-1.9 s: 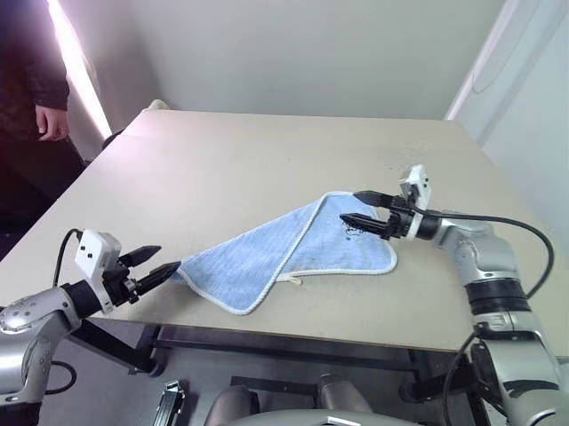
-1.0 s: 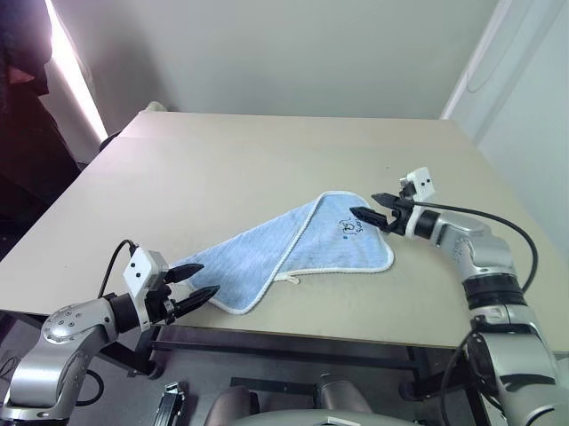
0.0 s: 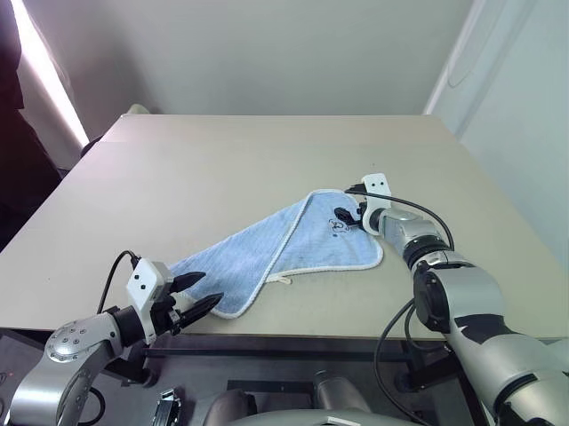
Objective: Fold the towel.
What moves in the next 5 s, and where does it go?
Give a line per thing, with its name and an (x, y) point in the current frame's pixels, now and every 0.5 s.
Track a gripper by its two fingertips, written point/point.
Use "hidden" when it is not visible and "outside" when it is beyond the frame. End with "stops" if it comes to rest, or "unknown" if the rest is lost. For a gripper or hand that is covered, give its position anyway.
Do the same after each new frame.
light blue towel: (277, 250) (280, 250) (286, 251) (291, 252) (289, 252) (289, 252) (282, 253) stops
left gripper: (206, 273)/(224, 294) (202, 271)/(220, 291) (200, 267)/(218, 288) (202, 261)/(219, 281) (201, 260)/(218, 281) (199, 262)/(216, 282) (196, 265)/(213, 285) (200, 259)/(217, 280) (219, 272)/(236, 303) (231, 290)/(244, 317) (226, 287)/(228, 291)
right gripper: (355, 205)/(334, 209) (352, 209)/(346, 209) (366, 223)/(365, 225) (373, 240)/(371, 242) (373, 210)/(369, 209) (371, 212)/(357, 209) (371, 217)/(360, 213) (358, 217)/(357, 219) (358, 217)/(357, 218) (358, 216)/(357, 217) (359, 212)/(357, 213)

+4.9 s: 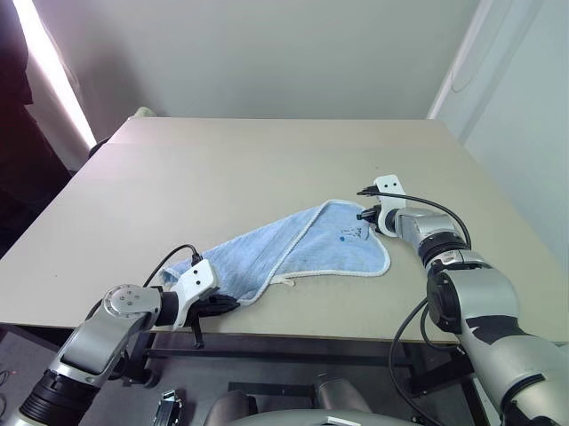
light blue towel: (282, 251) (274, 242) (270, 193) (267, 170) (263, 237) (264, 252) (274, 246) (278, 245) (282, 245) (282, 245) (274, 245)
left gripper: (237, 301)/(240, 304) (180, 233)/(181, 236) (148, 186)/(149, 188) (133, 178)/(134, 181) (125, 246)/(126, 249) (137, 245)/(138, 248) (156, 229)/(157, 231) (155, 220)/(167, 228) (150, 209)/(169, 223) (190, 224)/(206, 239) (222, 239)/(235, 258)
right gripper: (358, 216)/(357, 217) (363, 196)/(360, 197) (369, 161)/(367, 162) (377, 147)/(375, 150) (389, 230)/(386, 234) (371, 235)/(368, 239) (370, 223)/(367, 226) (379, 221)/(365, 231) (397, 211)/(373, 217) (404, 256)/(393, 245) (390, 269)/(384, 250)

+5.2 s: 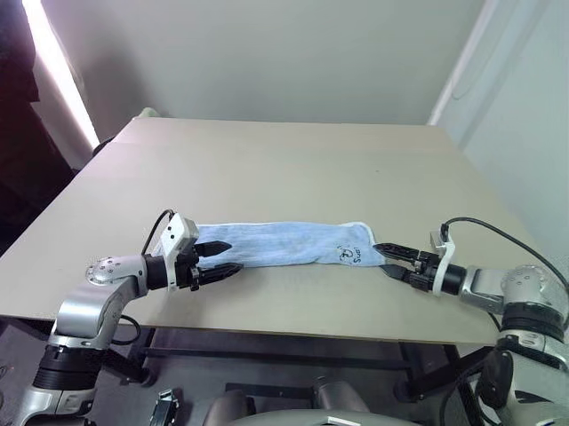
light blue towel: (269, 246) (260, 245) (285, 244) (320, 242) (308, 245) (302, 247) stops
left gripper: (233, 246)/(244, 265) (231, 245)/(244, 264) (225, 244)/(237, 262) (220, 243)/(233, 260) (220, 241)/(233, 258) (216, 240)/(229, 258) (209, 241)/(223, 257) (203, 243)/(218, 257) (190, 248)/(212, 259) (234, 251)/(226, 258) (242, 254)/(238, 256)
right gripper: (379, 265)/(373, 246) (365, 257)/(356, 236) (386, 246)/(384, 244) (406, 237)/(403, 235) (352, 239)/(349, 237) (327, 234)/(321, 239) (323, 215)/(310, 231) (314, 228)/(299, 248) (333, 207)/(318, 220) (336, 208)/(318, 217) (341, 209)/(322, 217)

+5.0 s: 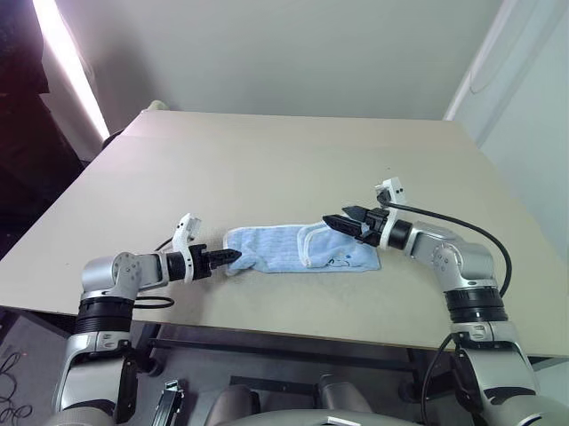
light blue towel: (303, 248) (286, 248) (251, 252) (273, 249) (285, 251) (294, 250) (292, 250) (297, 249) stops
left gripper: (242, 254)/(238, 256) (216, 254)/(213, 256) (179, 255)/(176, 257) (242, 221)/(239, 223) (296, 236)/(294, 239) (324, 238)/(321, 241) (325, 233)/(317, 237) (276, 215)/(292, 233) (304, 232)/(317, 253) (308, 234)/(320, 256) (272, 216)/(285, 240)
right gripper: (341, 209)/(322, 217) (343, 212)/(323, 222) (345, 216)/(327, 226) (356, 217)/(336, 226) (370, 223)/(349, 229) (374, 226)/(352, 232) (374, 223)/(351, 227) (371, 219)/(348, 225) (372, 214)/(349, 220) (371, 214)/(348, 220) (331, 233)/(321, 227)

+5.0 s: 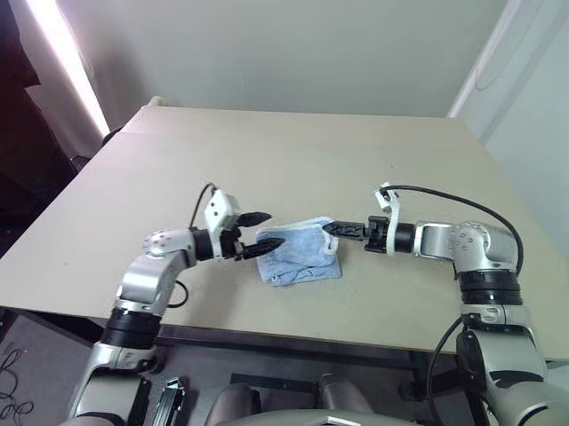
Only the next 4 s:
light blue towel: (299, 252) (297, 252) (288, 254) (277, 255) (289, 246) (362, 197) (403, 208) stops
left gripper: (272, 216)/(285, 240) (253, 221)/(268, 242) (254, 226)/(270, 247) (254, 225)/(270, 247) (251, 224)/(267, 245) (247, 216)/(263, 235) (250, 215)/(265, 234) (250, 217)/(264, 239) (248, 217)/(261, 240)
right gripper: (331, 233)/(321, 227) (320, 253)/(311, 248) (309, 260)/(298, 254) (297, 260)/(287, 252) (306, 253)/(302, 251) (373, 200)/(369, 196) (413, 225)/(411, 223) (413, 225)/(402, 210) (480, 160)/(444, 160)

